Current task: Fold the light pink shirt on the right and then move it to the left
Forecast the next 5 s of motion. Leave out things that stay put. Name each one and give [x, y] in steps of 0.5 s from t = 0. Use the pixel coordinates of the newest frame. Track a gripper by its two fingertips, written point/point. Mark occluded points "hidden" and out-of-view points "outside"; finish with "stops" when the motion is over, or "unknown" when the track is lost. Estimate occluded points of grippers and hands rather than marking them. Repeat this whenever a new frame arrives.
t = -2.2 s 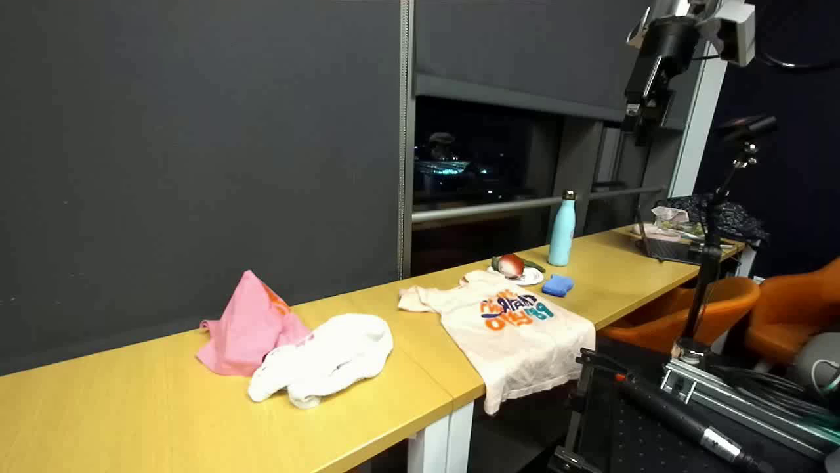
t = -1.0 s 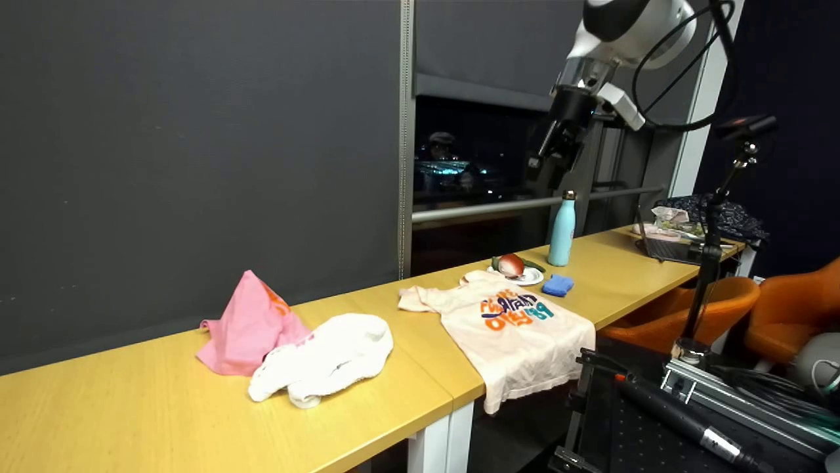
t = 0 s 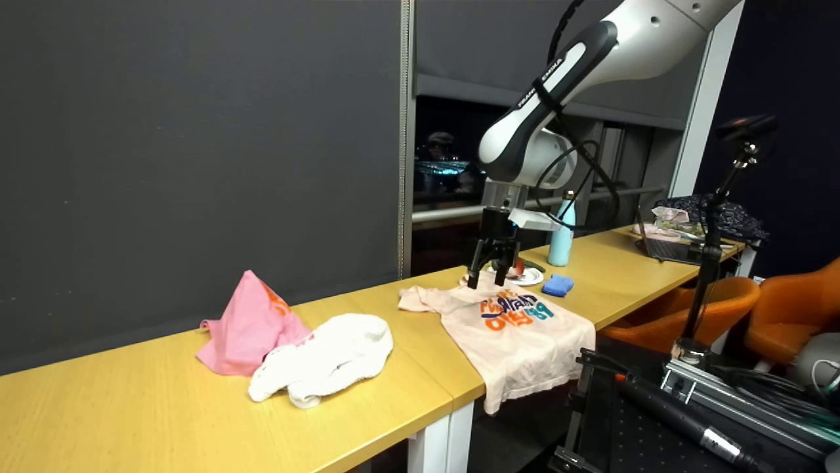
light pink printed shirt: [511, 332] [511, 332] [511, 332] [511, 332] [507, 331] [493, 330] [497, 330] [502, 331] [507, 331] [513, 332] [514, 332]
gripper: [499, 284]/[475, 287] [492, 306]/[465, 314] [488, 314]/[460, 323] [482, 319]/[461, 327] [468, 319]/[463, 321] [445, 304]/[444, 304] [438, 281]/[437, 282] [488, 276]/[487, 277] [542, 307]/[541, 308] [556, 305]/[540, 312] [555, 273]/[524, 282]

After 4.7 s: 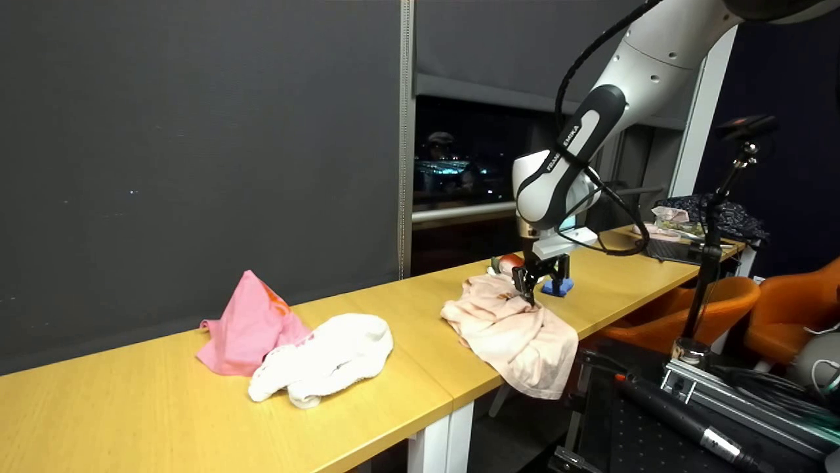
light pink printed shirt: [514, 332] [514, 332] [514, 332] [514, 332] [514, 328] [513, 315] [512, 303] [511, 296] [510, 293] [510, 292] [512, 301]
green toy cucumber: hidden [529, 264] [529, 264] [537, 266] [548, 270] stops
gripper: [556, 295]/[534, 304] [551, 268]/[521, 275] [532, 270]/[503, 273] [513, 281]/[485, 283] [499, 280]/[485, 281] [489, 267]/[488, 267] [489, 238]/[487, 238] [492, 220]/[490, 220] [476, 209]/[474, 209] [520, 241]/[518, 241] [533, 294]/[531, 294]

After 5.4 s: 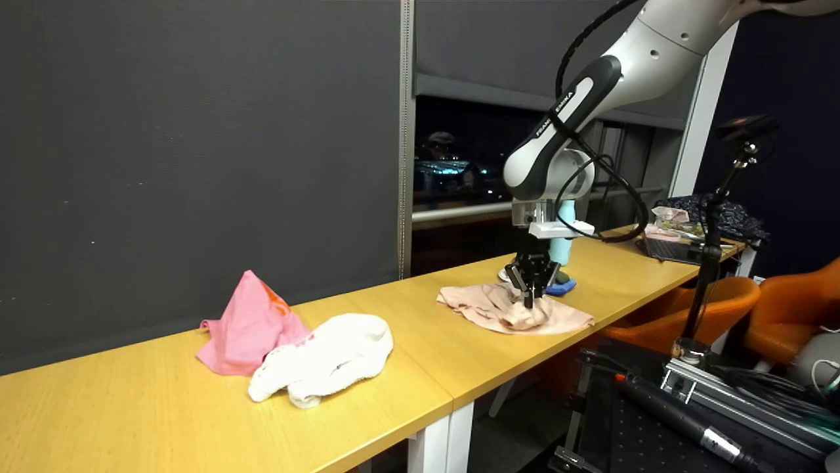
gripper: [538, 306]/[531, 307] [571, 278]/[548, 284] [597, 297]/[568, 305] [604, 316]/[574, 325] [598, 319]/[583, 324] [581, 310]/[577, 311] [546, 276]/[542, 277] [517, 276]/[513, 277] [504, 298]/[500, 299] [506, 288]/[489, 290] [492, 272]/[463, 273]

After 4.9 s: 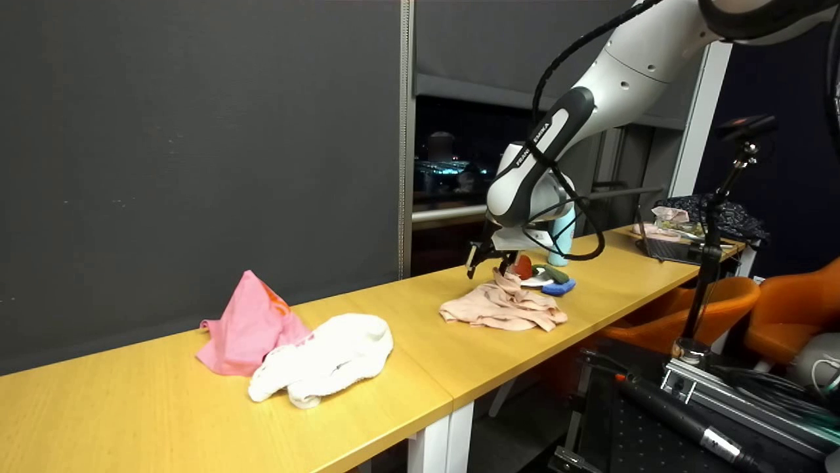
light pink printed shirt: [504, 306] [504, 306] [504, 306] [504, 306] [498, 306] [480, 305] [477, 306] [491, 307] [505, 308] stops
gripper: [499, 275]/[471, 276] [473, 278]/[443, 279] [471, 298]/[440, 301] [466, 306]/[447, 308] [453, 305]/[452, 305] [432, 291]/[432, 291] [445, 274]/[444, 274] [505, 274]/[504, 274] [533, 298]/[532, 298] [542, 294]/[525, 294] [550, 274]/[516, 270]

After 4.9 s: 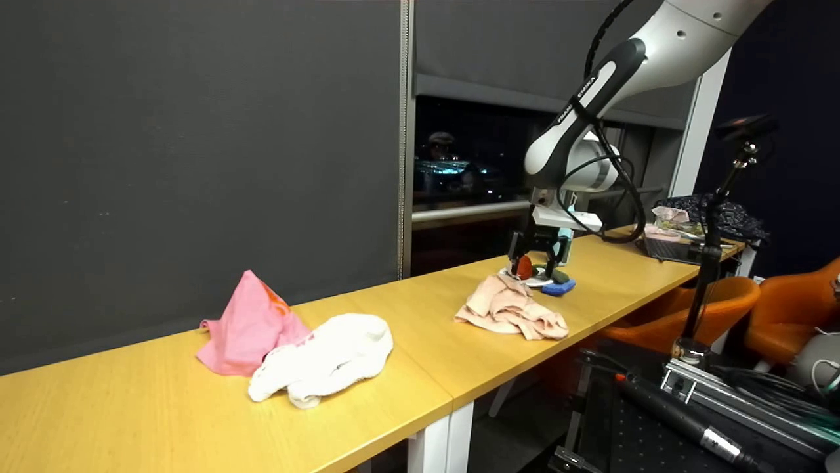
light pink printed shirt: [511, 307] [511, 307] [511, 307] [511, 307] [511, 307] [511, 308] [511, 310] [515, 312] [520, 314] [518, 313] [483, 296]
gripper: [547, 276]/[516, 274] [559, 281]/[523, 275] [543, 282]/[511, 274] [517, 285]/[486, 275] [513, 292]/[482, 282] [511, 277]/[481, 267] [508, 292]/[475, 283] [519, 304]/[484, 297] [526, 309]/[496, 304] [515, 307]/[504, 306] [491, 289]/[486, 289]

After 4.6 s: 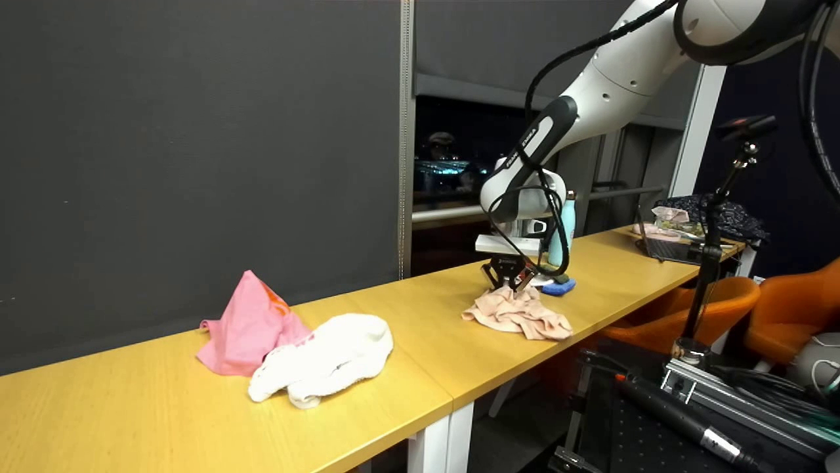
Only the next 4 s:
light pink printed shirt: [517, 313] [474, 292] [430, 275] [378, 279] [326, 282] [317, 314] [319, 323] stops
gripper: [510, 304]/[504, 303] [485, 283]/[480, 283] [441, 242]/[436, 241] [387, 211]/[381, 209] [341, 236]/[334, 234] [334, 290]/[328, 289] [343, 305]/[327, 302] [363, 276]/[324, 265] [435, 248]/[395, 237]

